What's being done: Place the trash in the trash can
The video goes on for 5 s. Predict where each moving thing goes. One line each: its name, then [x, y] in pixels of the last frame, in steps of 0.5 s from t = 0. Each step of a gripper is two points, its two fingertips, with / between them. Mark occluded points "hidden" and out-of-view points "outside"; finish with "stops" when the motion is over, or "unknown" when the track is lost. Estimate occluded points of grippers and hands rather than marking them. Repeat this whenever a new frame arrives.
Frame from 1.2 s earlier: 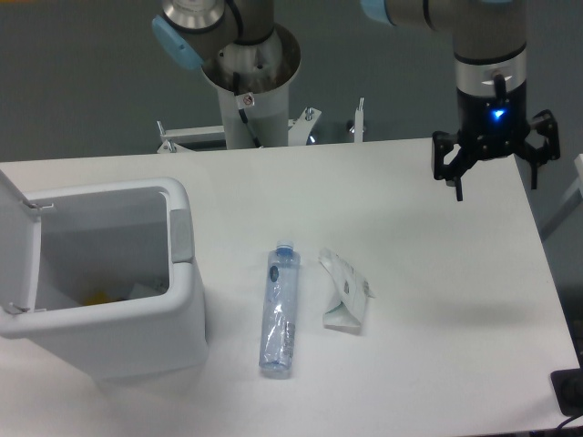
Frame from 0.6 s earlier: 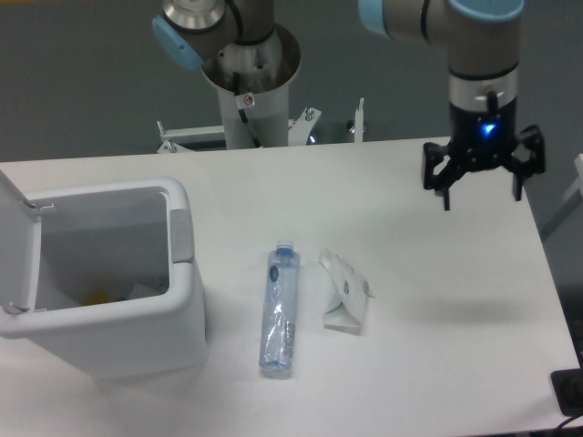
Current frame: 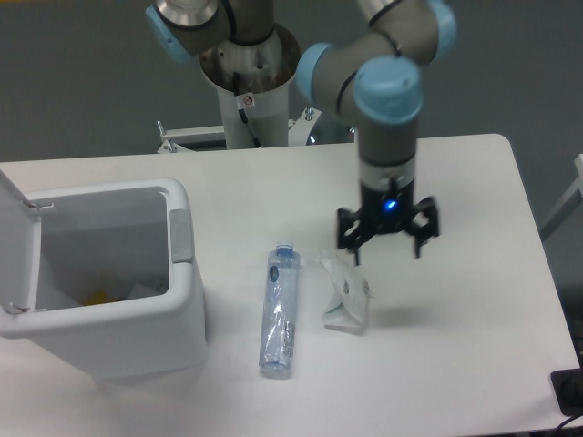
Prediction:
crumpled white plastic wrapper: [347, 292] [347, 292] [350, 294] [358, 294] [387, 292] [399, 290] [263, 236] [84, 233] [131, 280] [132, 287] [132, 287]
gripper: [420, 247]/[365, 255] [364, 287]/[313, 288] [352, 294]/[325, 294] [355, 291]/[355, 291] [394, 285]/[394, 285] [422, 278]/[422, 278] [300, 210]/[300, 210] [84, 201]/[84, 201] [98, 193]/[11, 167] [239, 206]/[156, 197] [375, 317]/[312, 331]

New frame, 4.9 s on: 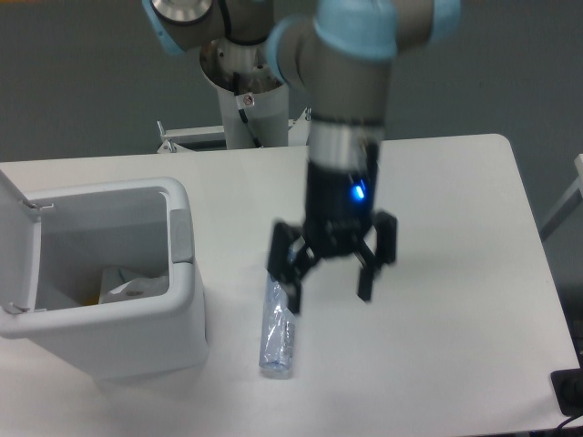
clear plastic bottle: [280, 310] [280, 310] [280, 310] [280, 310] [280, 310] [287, 313] [309, 327] [330, 326] [248, 268] [126, 260] [125, 282]
gripper: [361, 295]/[296, 307] [350, 335]/[293, 339] [302, 348]/[249, 346] [297, 349]/[246, 346] [301, 349]/[253, 344] [297, 348]/[265, 345] [323, 361]/[288, 360] [387, 383]/[341, 388] [310, 285]/[248, 282] [136, 287]/[73, 275] [174, 286]/[83, 268]

